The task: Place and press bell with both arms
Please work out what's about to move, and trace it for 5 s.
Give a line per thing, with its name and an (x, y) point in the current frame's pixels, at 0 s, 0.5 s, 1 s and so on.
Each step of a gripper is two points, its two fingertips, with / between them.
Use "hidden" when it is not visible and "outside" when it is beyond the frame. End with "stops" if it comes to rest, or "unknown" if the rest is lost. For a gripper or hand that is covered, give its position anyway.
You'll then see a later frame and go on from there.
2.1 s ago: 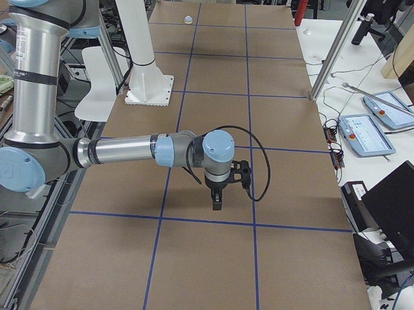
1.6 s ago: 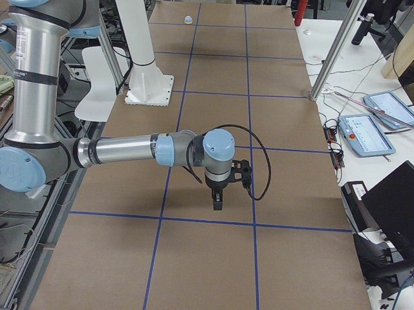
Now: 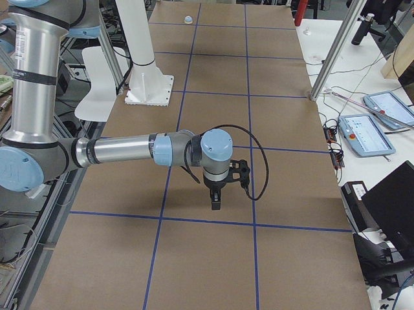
robot's left gripper: outside outside (196, 0)/(204, 10) (186, 8)/(196, 15) (184, 14)/(194, 18) (182, 18)/(192, 20) (181, 20)/(192, 22) (182, 21)/(192, 23) (181, 22)/(191, 24) (182, 22)/(189, 23) (181, 10)/(188, 11)
robot's right gripper: (214, 183)/(215, 205) (214, 182)/(216, 204) (214, 182)/(216, 204) (216, 180)/(217, 203) (218, 178)/(220, 201) (218, 178)/(220, 200) (218, 178)/(220, 200) (218, 177)/(220, 199) stops

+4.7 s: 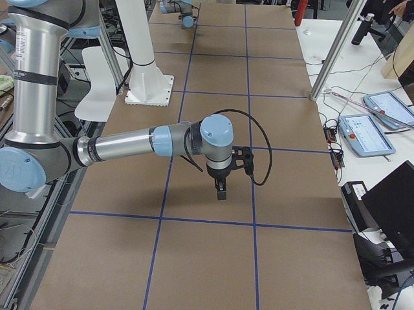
small blue and white bell: hidden hidden hidden (234, 10) (238, 27) (243, 46) (247, 65) (247, 73) (247, 82) (246, 90) (245, 92)
robot's left gripper: (182, 19)/(189, 20) (181, 6)/(188, 9) (193, 5)/(200, 9) (222, 10)/(229, 15) (242, 25)/(247, 31) (249, 49)/(251, 55) (247, 67)/(246, 71) (245, 82)/(244, 88) (247, 90)/(246, 95) stops

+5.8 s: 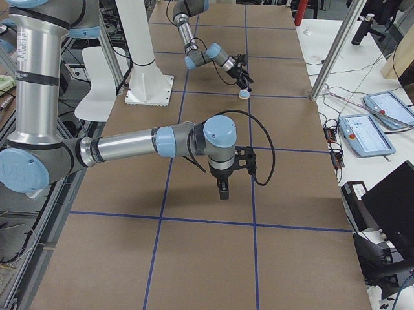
robot's left gripper: (251, 85)/(250, 93) (267, 70)/(265, 78) (267, 49)/(265, 56) (256, 30)/(253, 36) (248, 20)/(245, 26) (240, 14)/(237, 20) (237, 10)/(233, 17) stops
robot's right gripper: (221, 173)/(224, 195) (226, 164)/(229, 185) (244, 128)/(247, 146) (249, 94)/(251, 108) (250, 77)/(249, 87) (251, 77)/(251, 83) (249, 82)/(249, 83) (248, 86)/(248, 86) (246, 88)/(246, 88) (245, 90)/(245, 90) (245, 91)/(245, 91)

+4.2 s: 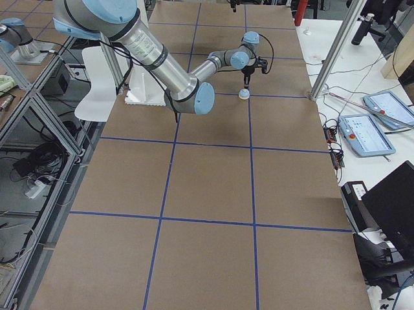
robot's left gripper: (236, 10)/(233, 16) (236, 10)/(233, 16) (236, 10)/(233, 16) (236, 10)/(233, 16) (236, 10)/(233, 16) (235, 8)/(231, 14) outside/(228, 0) outside stops
robot's right gripper: (246, 89)/(246, 89) (245, 90)/(245, 90) (244, 91)/(244, 91) (246, 89)/(246, 89) (249, 82)/(249, 82) (247, 90)/(247, 97) (243, 116)/(247, 130) (235, 159)/(242, 176) (230, 180)/(235, 200) (223, 191)/(225, 214) (222, 192)/(223, 215)

